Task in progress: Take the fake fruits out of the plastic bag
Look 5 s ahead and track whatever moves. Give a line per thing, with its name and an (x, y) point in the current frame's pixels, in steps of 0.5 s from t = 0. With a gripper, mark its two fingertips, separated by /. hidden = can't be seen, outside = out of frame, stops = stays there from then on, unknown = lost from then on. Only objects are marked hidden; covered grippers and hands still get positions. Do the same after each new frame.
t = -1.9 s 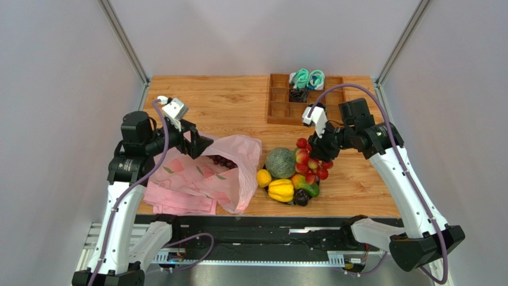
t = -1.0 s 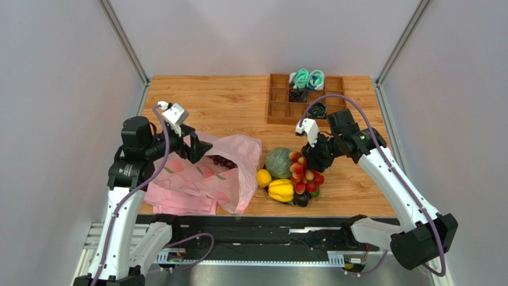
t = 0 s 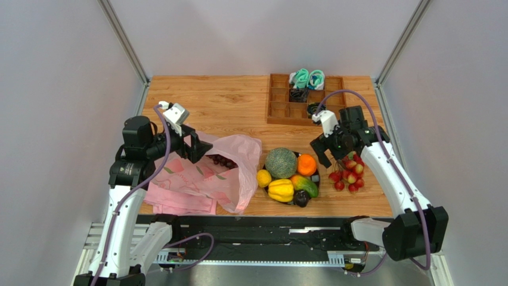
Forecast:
red lychee bunch: (347, 173) (347, 174) (348, 169) (325, 172) (308, 168) (304, 173) (315, 177) (334, 177) (347, 177) (347, 178) (345, 183)
dark purple round fruit: (301, 198) (301, 198) (301, 198) (301, 198) (301, 198) (301, 211) hidden hidden hidden hidden hidden
robot's right gripper: (320, 162)/(338, 148) (337, 172)/(346, 165) (342, 161)/(342, 161) (322, 162)/(322, 162) (300, 158)/(300, 158) (296, 162)/(297, 161) (293, 166)/(302, 154) (297, 193)/(300, 167) (315, 237)/(304, 213) (308, 227)/(302, 212) (302, 195)/(300, 184)

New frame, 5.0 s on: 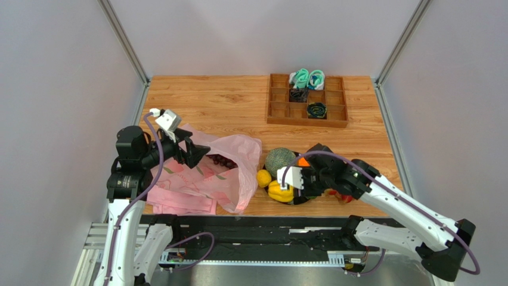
red lychee bunch: (345, 183) (345, 183) (345, 183) (344, 183) (341, 181) (328, 172) (303, 162) (291, 167) (293, 179) (306, 199) (320, 217)
robot's right gripper: (303, 189)/(302, 179) (300, 183)/(302, 160) (322, 156)/(337, 136) (337, 183)/(351, 166) (337, 178)/(341, 173) (336, 153)/(341, 146) (304, 148)/(308, 141) (289, 161)/(292, 154) (291, 167)/(294, 159) (291, 169)/(298, 154) (310, 180)/(315, 161)

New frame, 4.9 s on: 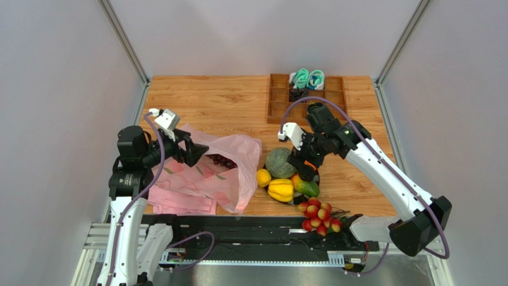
red lychee bunch: (320, 217) (320, 217) (320, 217) (321, 219) (313, 210) (312, 204) (318, 212) (319, 216) stops
orange: (307, 162) (307, 162) (307, 162) hidden (307, 162) (304, 155) (306, 149) (313, 139) (317, 135) stops
dark purple round fruit: (304, 171) (304, 171) hidden hidden (304, 170) hidden (306, 161) stops
robot's left gripper: (191, 134)/(208, 146) (190, 133)/(208, 146) (190, 134)/(208, 147) (190, 135)/(208, 147) (191, 134)/(208, 147) (193, 119)/(209, 130) (192, 106)/(208, 116) (195, 117)/(210, 126) (191, 110)/(207, 121) (201, 114)/(216, 125) (202, 114)/(217, 126)
robot's right gripper: (300, 173)/(307, 155) (327, 210)/(324, 190) (319, 217)/(311, 201) (316, 218)/(310, 207) (313, 201)/(311, 194) (319, 163)/(319, 163) (337, 195)/(341, 180) (337, 168)/(340, 153) (333, 198)/(329, 181) (322, 208)/(315, 191) (322, 202)/(322, 202)

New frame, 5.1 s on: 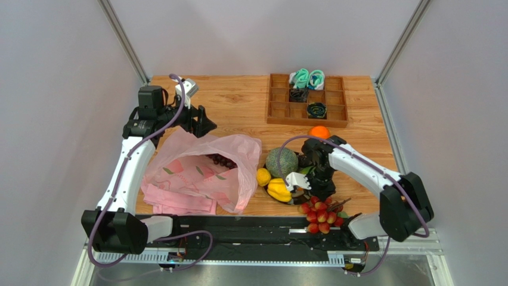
red lychee bunch: (322, 215) (337, 171) (316, 160) (316, 160) (310, 172) (308, 171) (308, 169) (314, 171) (328, 185) stops
robot's right gripper: (323, 200)/(323, 200) (332, 162)/(332, 162) (321, 135)/(321, 135) (305, 151)/(305, 151) (300, 157)/(300, 157) (291, 158)/(291, 158) (291, 165)/(291, 157) (290, 170)/(291, 148) (312, 166)/(319, 146) (339, 200)/(346, 185) (338, 188)/(342, 183)

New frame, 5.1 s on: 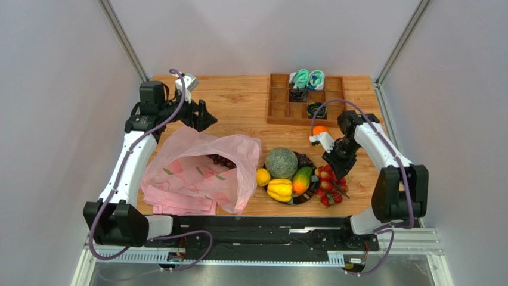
red lychee bunch: (331, 186) (333, 187) (333, 187) (323, 150) (301, 137) (280, 164) (283, 177) (285, 179) stops
robot's right gripper: (338, 179)/(340, 176) (333, 171)/(343, 154) (345, 203)/(351, 193) (346, 164)/(346, 164) (323, 128)/(323, 127) (304, 175)/(304, 174) (305, 181)/(305, 180) (306, 183)/(307, 175) (307, 190)/(310, 168) (300, 181)/(307, 161) (296, 181)/(306, 162)

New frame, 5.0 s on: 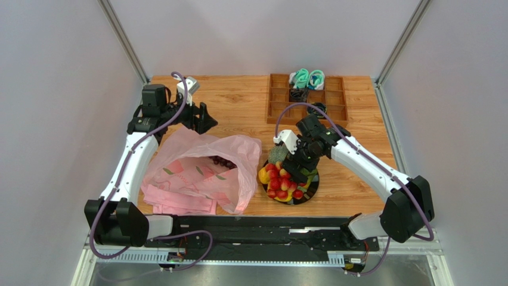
orange: hidden hidden (319, 135) (319, 135) (320, 137) (321, 147) (320, 166) (318, 189) stops
robot's right gripper: (296, 181)/(306, 162) (305, 185)/(313, 164) (319, 160)/(331, 143) (313, 139)/(330, 132) (312, 137)/(327, 132) (312, 144)/(326, 135) (321, 186)/(332, 173) (315, 198)/(320, 183) (312, 199)/(317, 183) (309, 196)/(317, 178) (312, 196)/(318, 176)

